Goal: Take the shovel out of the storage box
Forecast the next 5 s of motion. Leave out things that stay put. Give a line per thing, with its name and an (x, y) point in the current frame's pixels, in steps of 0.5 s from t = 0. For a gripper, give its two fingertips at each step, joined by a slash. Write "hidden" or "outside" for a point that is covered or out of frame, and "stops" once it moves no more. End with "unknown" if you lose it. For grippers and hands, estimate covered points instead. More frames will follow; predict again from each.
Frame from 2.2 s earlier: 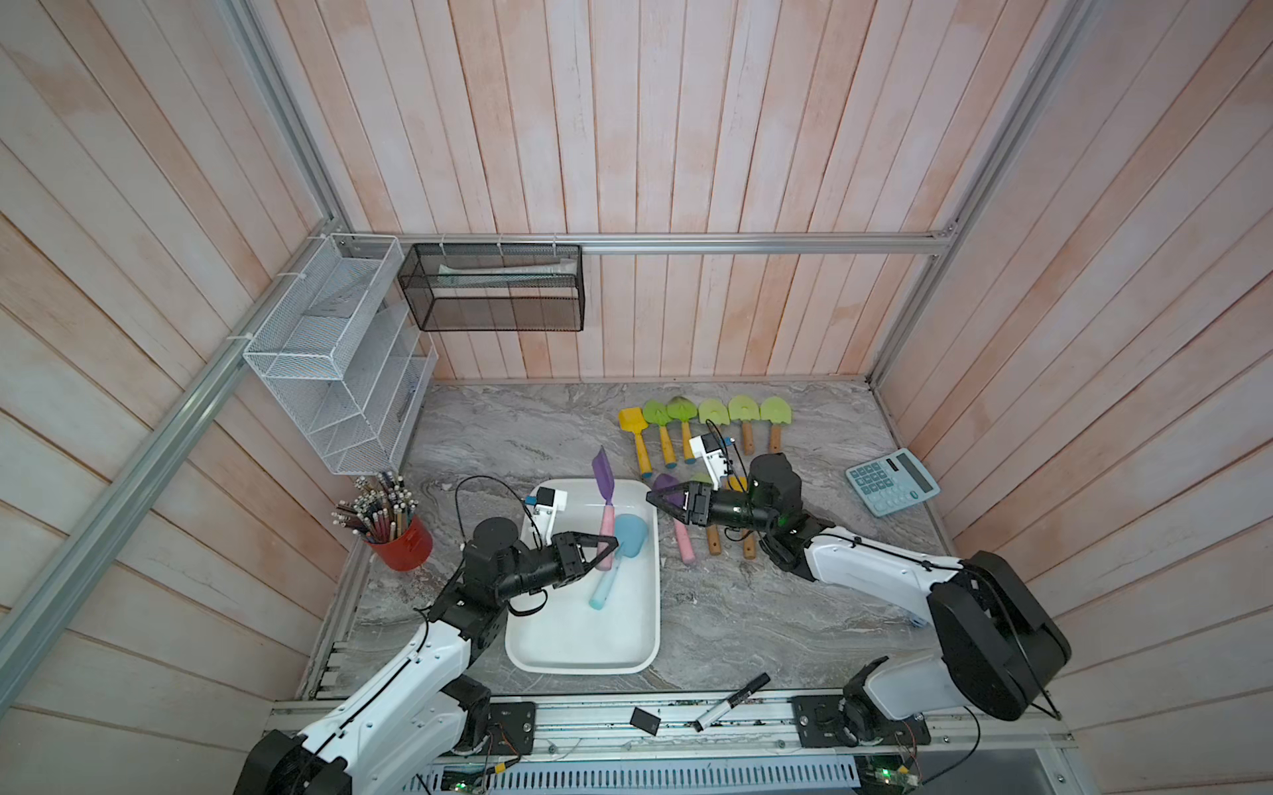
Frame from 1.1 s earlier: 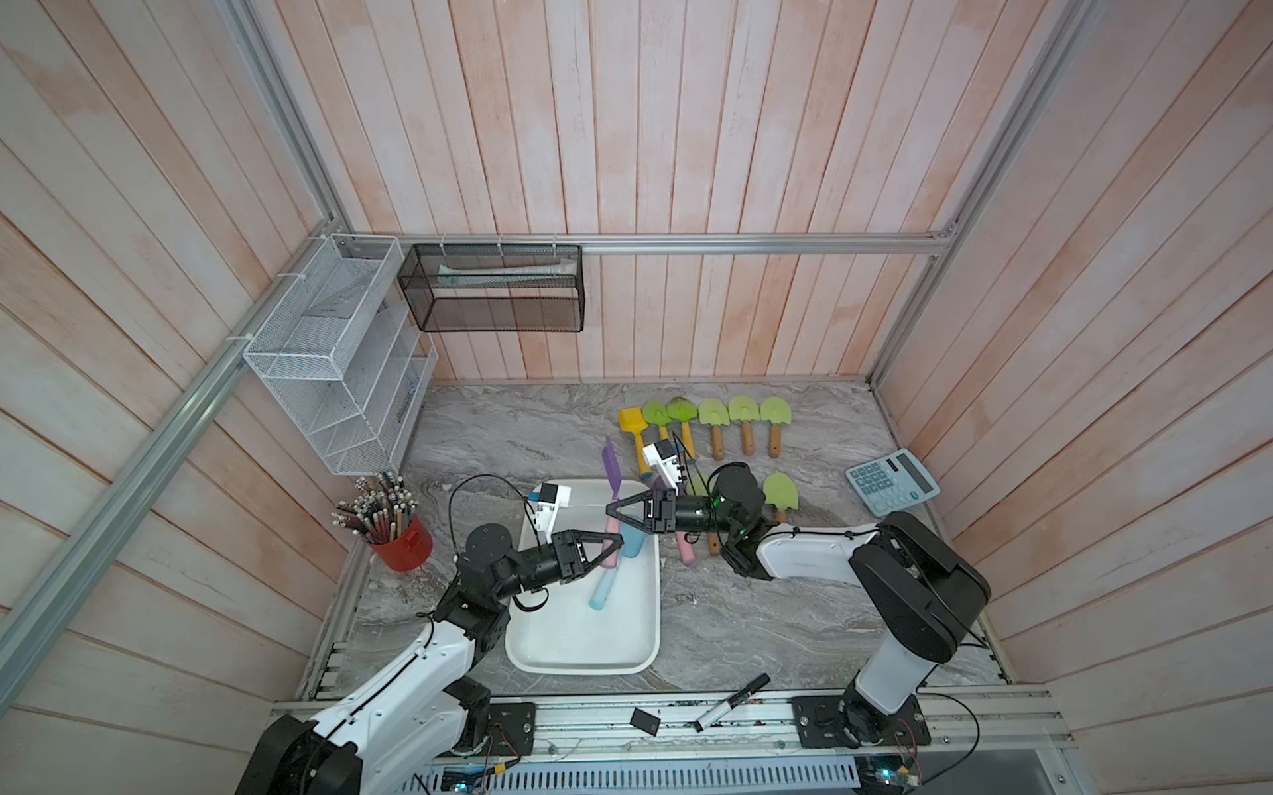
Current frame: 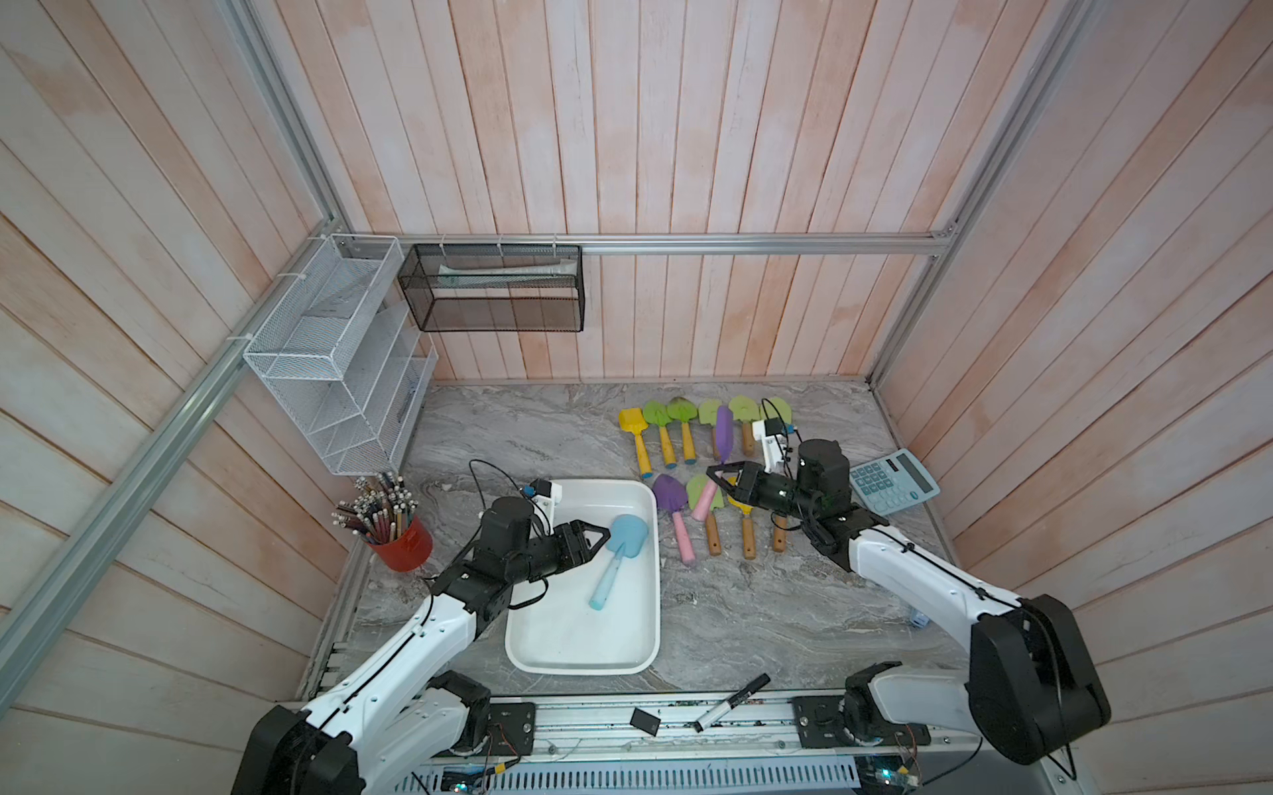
purple shovel with pink handle: (716, 455) (786, 491) (812, 525) stops
light blue shovel: (619, 553) (619, 553) (619, 553) (619, 553) (619, 553) (619, 553) (619, 553) (616, 547) (613, 540) (609, 532) (605, 507)
robot's left gripper: (590, 542)/(609, 534) (575, 554)/(598, 548) (574, 558)/(598, 553) (573, 563)/(598, 557) (573, 564)/(597, 559) (574, 570)/(600, 565) (585, 575)/(613, 575) (592, 588)/(618, 592) (599, 591)/(612, 593) (601, 577)/(613, 578) (603, 552)/(611, 549)
robot's right gripper: (709, 470)/(713, 472) (779, 508)/(786, 512) (806, 539)/(814, 544) (804, 543)/(812, 547) (802, 542)/(813, 549) (805, 524)/(822, 534) (772, 504)/(789, 511) (757, 502)/(774, 507) (755, 498)/(773, 504) (736, 499)/(753, 503) (678, 504)/(693, 504)

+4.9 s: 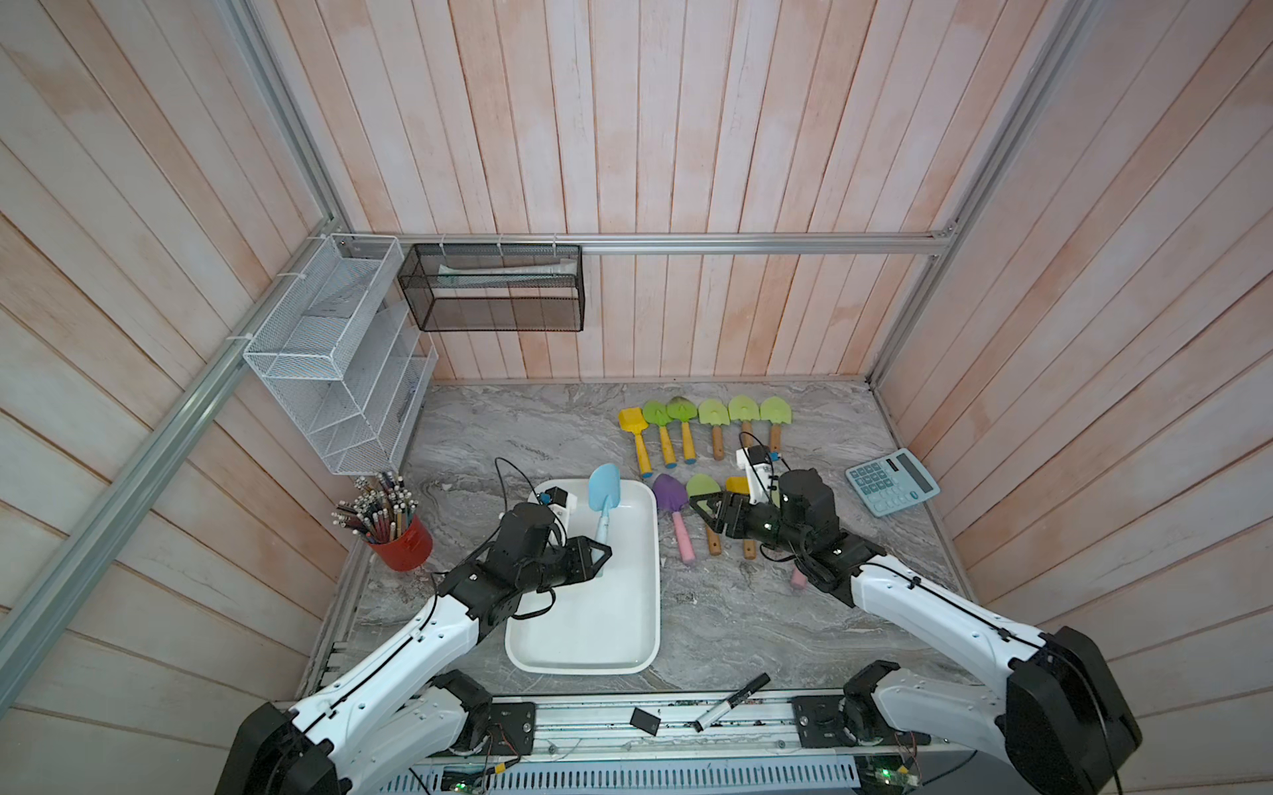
light blue shovel: (603, 509) (613, 499) (619, 492) (621, 491) (634, 484) (666, 465) (740, 433) (791, 420) (812, 421) (813, 438) (812, 439)
robot's left gripper: (601, 554)/(610, 552) (617, 544)/(621, 541) (622, 535)/(624, 533) (624, 536)/(625, 534) (624, 539)/(626, 534) (614, 543)/(625, 535) (595, 544)/(618, 532) (567, 547)/(601, 532) (537, 538)/(579, 523) (519, 533)/(563, 517) (515, 535)/(560, 519)
robot's right gripper: (691, 500)/(708, 502) (653, 502)/(660, 504) (626, 505)/(627, 506) (618, 497)/(616, 499) (615, 495)/(614, 496) (662, 462)/(663, 464) (734, 435)/(737, 438) (790, 424)/(796, 428) (811, 425)/(818, 428) (811, 433)/(818, 435) (807, 440)/(814, 442)

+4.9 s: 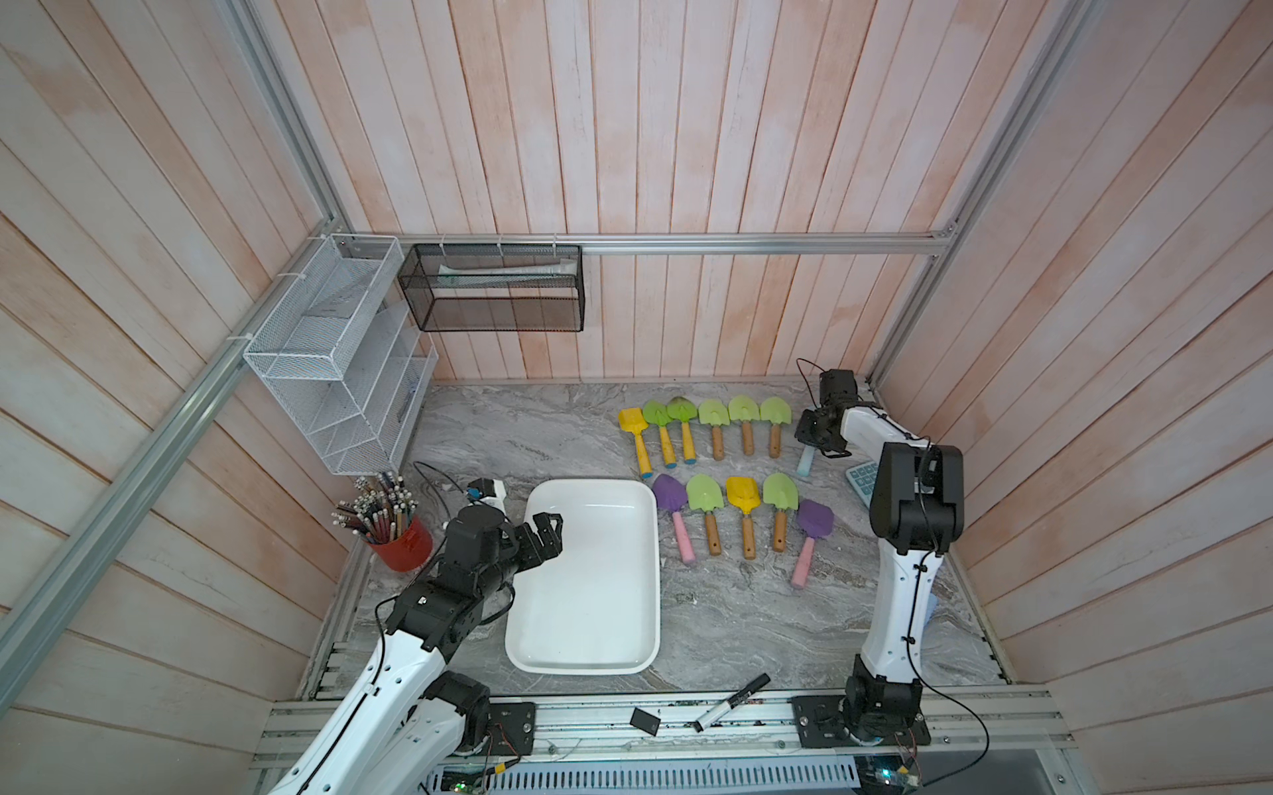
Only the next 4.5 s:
robot's left gripper: (515, 535)/(560, 519) (510, 541)/(555, 524) (509, 532)/(554, 513) (454, 509)/(498, 482) (448, 501)/(496, 486) (457, 491)/(504, 481) (461, 477)/(506, 470) (463, 478)/(509, 473) stops
robot's right gripper: (808, 437)/(814, 439) (805, 443)/(816, 446) (810, 442)/(829, 449) (792, 456)/(825, 466) (810, 469)/(847, 477) (815, 476)/(851, 483) (820, 472)/(858, 478) (829, 478)/(866, 485) (816, 479)/(858, 483) (811, 479)/(859, 483)

